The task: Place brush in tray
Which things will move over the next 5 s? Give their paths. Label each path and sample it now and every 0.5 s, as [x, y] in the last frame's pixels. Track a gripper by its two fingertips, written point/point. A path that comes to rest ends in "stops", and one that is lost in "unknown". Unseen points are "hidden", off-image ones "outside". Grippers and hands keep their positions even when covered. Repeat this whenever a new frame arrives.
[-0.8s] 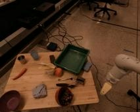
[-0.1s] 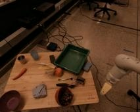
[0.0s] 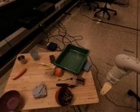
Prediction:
robot's right gripper: [101, 92]/[104, 81] [101, 92]/[104, 81] [101, 92]/[104, 81] [101, 90]/[104, 78] [92, 81]/[92, 67] [90, 80]/[88, 67] [84, 82]/[77, 68] [77, 85]/[68, 72] [78, 85]/[69, 73] [78, 88]/[69, 77] [77, 90]/[69, 80]

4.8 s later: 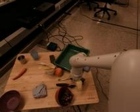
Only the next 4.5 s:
black-handled brush: [72, 83] [72, 84] [72, 84] [74, 82] [80, 71] [84, 58] [78, 57] [71, 58] [70, 59] [72, 60]
robot's right gripper: [77, 89]/[69, 78] [76, 92]/[69, 82] [73, 89]/[71, 86] [73, 86]/[73, 85] [79, 74]/[79, 73] [84, 62]/[83, 61] [83, 55]/[83, 54] [74, 58]/[74, 57] [70, 62]/[70, 61] [73, 63]/[72, 61]

